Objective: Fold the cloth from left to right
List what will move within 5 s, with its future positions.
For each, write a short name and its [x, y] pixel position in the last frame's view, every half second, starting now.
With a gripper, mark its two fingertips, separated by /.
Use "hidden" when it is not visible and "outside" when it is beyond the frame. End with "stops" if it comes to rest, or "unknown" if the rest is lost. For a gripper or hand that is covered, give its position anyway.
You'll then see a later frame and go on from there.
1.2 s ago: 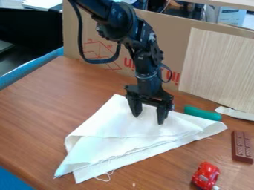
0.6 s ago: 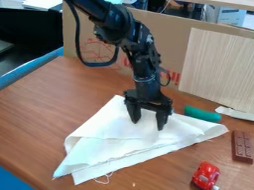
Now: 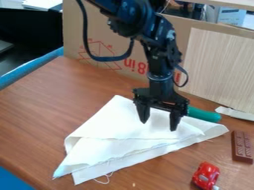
white cloth: [133, 137] [133, 137] [133, 137] [133, 137] [133, 137] [133, 137] [133, 137] [132, 136] [131, 135] [129, 131] [125, 127]
black robot gripper: [144, 123]/[173, 130] [160, 124]/[192, 130] [164, 122]/[196, 127] [167, 127]/[198, 132] [173, 132]/[200, 136] [181, 135]/[196, 138] [183, 130]/[188, 131] [162, 114]/[167, 114] [130, 102]/[135, 101] [105, 86]/[110, 85] [92, 72]/[97, 70]

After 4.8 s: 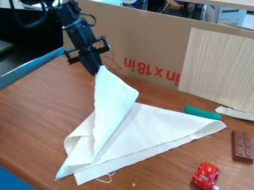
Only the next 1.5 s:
white cloth: [127, 129] [123, 125] [119, 123] [116, 121]
black robot gripper: [94, 75]/[98, 74] [89, 67]/[93, 65] [82, 63]/[86, 61] [76, 60]/[81, 58]

